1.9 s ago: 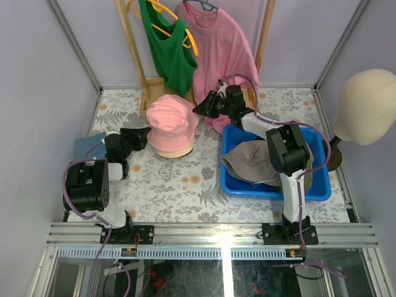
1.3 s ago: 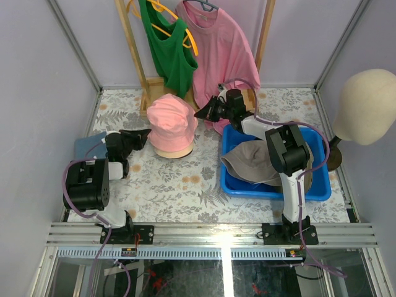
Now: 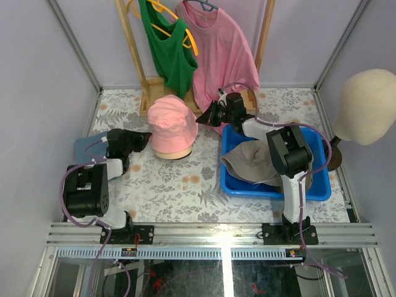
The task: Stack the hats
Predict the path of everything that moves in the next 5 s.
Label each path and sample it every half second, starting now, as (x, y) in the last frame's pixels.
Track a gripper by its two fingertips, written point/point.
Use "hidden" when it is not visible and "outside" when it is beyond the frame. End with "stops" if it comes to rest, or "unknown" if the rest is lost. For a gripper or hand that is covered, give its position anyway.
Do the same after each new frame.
grey bucket hat: (256, 163) (259, 165) (260, 166) (260, 166) (260, 166) (260, 166) (261, 158) (260, 130) (226, 99) (191, 78) (177, 75)
robot's left gripper: (150, 135)/(150, 133) (140, 141)/(142, 130) (135, 125)/(139, 114) (195, 103)/(207, 101) (224, 117)/(236, 119) (225, 117)/(237, 119) (224, 117)/(236, 119) (211, 106)/(226, 104) (191, 103)/(205, 97) (180, 122)/(192, 114) (167, 122)/(177, 110)
robot's right gripper: (197, 121)/(198, 121) (199, 119)/(207, 122) (209, 116)/(219, 118) (236, 122)/(252, 123) (261, 139)/(281, 142) (264, 147)/(282, 150) (271, 142)/(272, 142) (266, 109)/(266, 109) (231, 76)/(231, 76) (189, 53)/(189, 53) (176, 50)/(176, 50)

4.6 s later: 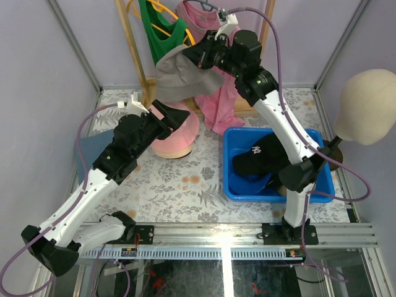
grey bucket hat: (184, 75) (175, 75) (171, 75) (169, 73) (166, 74) (166, 78) (167, 75) (170, 77) (174, 83) (174, 93) (172, 99)
robot's left gripper: (178, 122)/(189, 113) (164, 120)/(173, 107) (162, 105)/(168, 93) (158, 102)/(162, 89) (152, 95)/(151, 82) (154, 87)/(152, 83) (146, 73)/(146, 73) (154, 67)/(154, 67) (154, 66)/(154, 66) (154, 83)/(154, 83) (154, 98)/(154, 98)
robot's right gripper: (183, 52)/(183, 52) (175, 51)/(175, 51) (169, 51)/(169, 51) (168, 49)/(168, 49) (166, 49)/(166, 49) (167, 54)/(167, 54) (176, 55)/(176, 55) (185, 61)/(185, 61) (186, 65)/(186, 65) (184, 85)/(184, 85) (183, 84)/(185, 84)

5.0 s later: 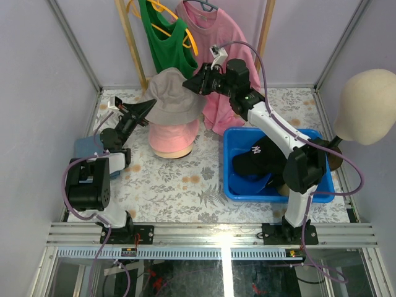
grey bucket hat: (172, 98) (168, 109) (166, 115) stops
robot's left gripper: (154, 98)/(154, 98) (150, 112)/(150, 112) (151, 119)/(151, 119) (150, 124)/(149, 122) (155, 133)/(147, 123) (150, 138)/(141, 127) (141, 130)/(132, 119) (140, 126)/(131, 115) (140, 123)/(133, 114) (140, 119)/(137, 115) (139, 117)/(138, 115)
robot's right gripper: (183, 84)/(185, 84) (179, 89)/(183, 88) (177, 95)/(184, 95) (179, 91)/(186, 91) (182, 95)/(190, 96) (191, 100)/(200, 102) (193, 99)/(201, 102) (193, 101)/(200, 105) (191, 104)/(197, 109) (190, 103)/(194, 108) (193, 104)/(193, 104)

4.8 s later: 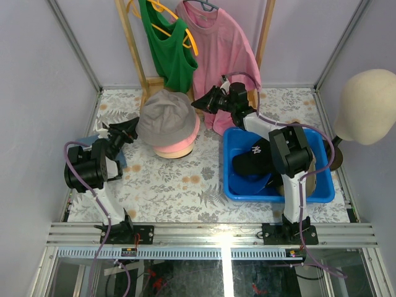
robot's left gripper: (140, 118)/(138, 116) (139, 115)/(139, 114) (142, 116)/(142, 116) (146, 127)/(146, 126) (146, 135)/(145, 127) (143, 131)/(139, 124) (138, 133)/(134, 127) (137, 128)/(131, 120) (144, 121)/(139, 113) (143, 117)/(142, 116) (144, 126)/(144, 125)
robot's right gripper: (192, 104)/(193, 105) (194, 103)/(194, 103) (197, 105)/(197, 105) (200, 110)/(200, 110) stops

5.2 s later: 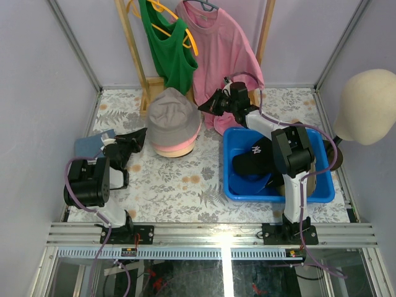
robot's left gripper: (145, 128)/(145, 127) (148, 135)/(148, 135) (140, 135)/(138, 129) (140, 133)/(135, 124) (143, 120)/(137, 111) (150, 117)/(145, 108) (154, 117)/(151, 112) (153, 116)/(152, 114) (153, 117)/(153, 116) (154, 119)/(154, 119) (155, 124)/(155, 124)
robot's right gripper: (200, 108)/(200, 108) (201, 111)/(201, 111) (200, 107)/(200, 107) (196, 99)/(197, 100) (202, 103)/(207, 106) (203, 109)/(208, 113) (201, 109)/(206, 114) (200, 112)/(204, 117) (199, 113)/(202, 118) (200, 116)/(200, 116) (202, 119)/(202, 119)

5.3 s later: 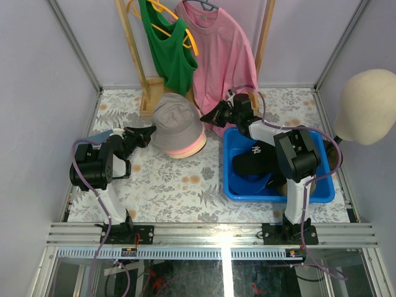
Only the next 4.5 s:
grey bucket hat: (177, 122) (177, 122) (177, 122) (177, 121) (177, 121) (177, 121) (176, 121) (172, 120) (152, 123) (135, 127)
pink bucket hat: (179, 126) (180, 126) (179, 126) (179, 126) (179, 126) (179, 126) (177, 126) (173, 125) (155, 128) (139, 132)
beige bucket hat: (181, 133) (184, 132) (183, 132) (182, 132) (182, 132) (182, 132) (180, 132) (175, 132) (158, 135) (143, 138)
robot's left gripper: (155, 126)/(155, 126) (158, 131)/(158, 131) (158, 131)/(156, 124) (153, 130)/(152, 121) (144, 136)/(144, 125) (136, 119)/(136, 108) (129, 101)/(130, 90) (132, 92)/(133, 80) (126, 77)/(127, 65) (122, 75)/(122, 63)
robot's right gripper: (202, 119)/(202, 119) (206, 127)/(206, 127) (208, 127)/(211, 129) (212, 118)/(218, 121) (209, 115)/(216, 117) (201, 120)/(208, 124) (199, 128)/(205, 132) (190, 132)/(197, 137) (171, 131)/(178, 136) (150, 135)/(157, 140)

